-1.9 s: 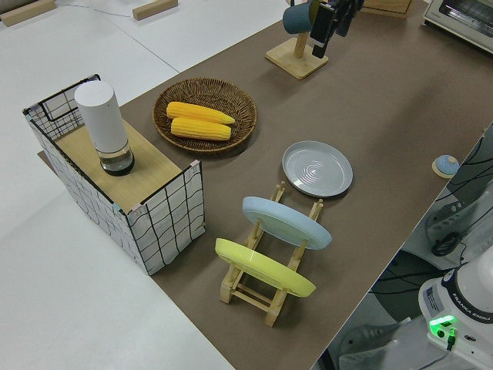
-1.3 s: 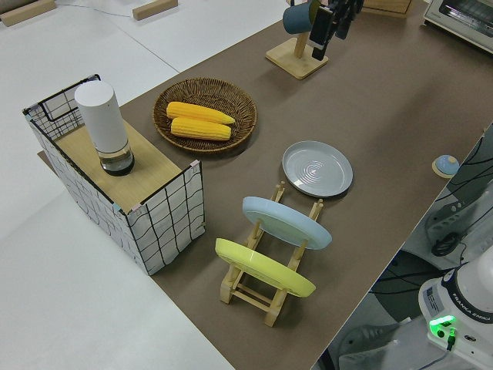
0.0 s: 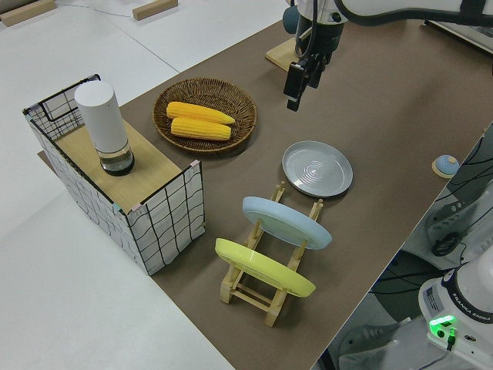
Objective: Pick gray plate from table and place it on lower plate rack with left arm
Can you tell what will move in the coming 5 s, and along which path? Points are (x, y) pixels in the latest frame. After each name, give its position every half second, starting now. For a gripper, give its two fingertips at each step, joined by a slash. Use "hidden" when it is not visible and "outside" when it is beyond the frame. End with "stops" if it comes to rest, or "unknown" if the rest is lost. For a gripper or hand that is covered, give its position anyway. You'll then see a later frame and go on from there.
gray plate: (317, 169) (317, 169) (317, 169) (317, 169) (318, 169) (318, 171) (318, 170) (319, 170) (320, 164) (324, 147) (328, 130)
black robot gripper: (292, 109)/(313, 86) (297, 151)/(315, 127) (301, 189)/(318, 164) (304, 200)/(318, 176) (307, 204)/(318, 185) (310, 202)/(316, 191) (311, 199)/(314, 192) (311, 196)/(313, 190) (311, 188)/(314, 183) (314, 168)/(316, 163) (318, 148)/(319, 143)

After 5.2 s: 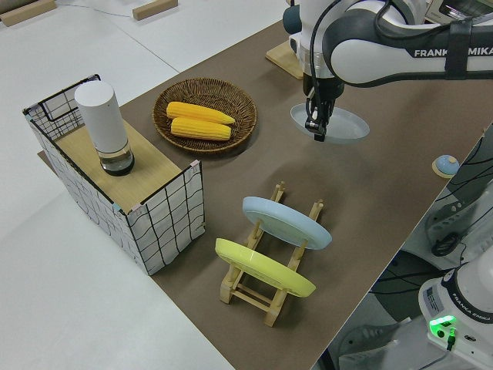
gray plate: (330, 123) (334, 117) (331, 123) (324, 135) (317, 146) (311, 155) (306, 163) (305, 168) (305, 174) (303, 179) (301, 183)
black robot gripper: (319, 140)/(320, 135) (322, 131)/(324, 126) (320, 131)/(321, 126) (314, 136)/(316, 131) (308, 140)/(310, 136) (306, 146)/(308, 141) (306, 151)/(309, 147) (309, 156)/(312, 152) (313, 161)/(315, 157) (313, 167)/(316, 162) (312, 172)/(315, 167)

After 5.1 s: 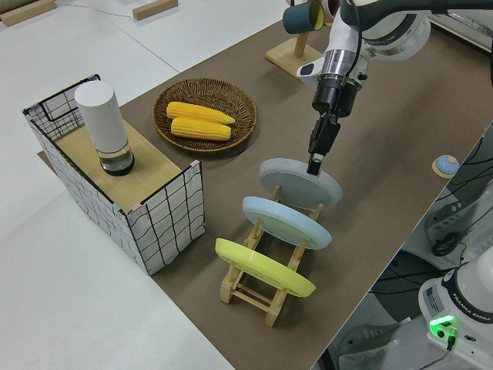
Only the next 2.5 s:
black robot gripper: (312, 173)/(315, 169) (313, 173)/(318, 169) (315, 154)/(321, 150) (317, 131)/(326, 126) (319, 107)/(330, 103) (323, 75)/(343, 59)

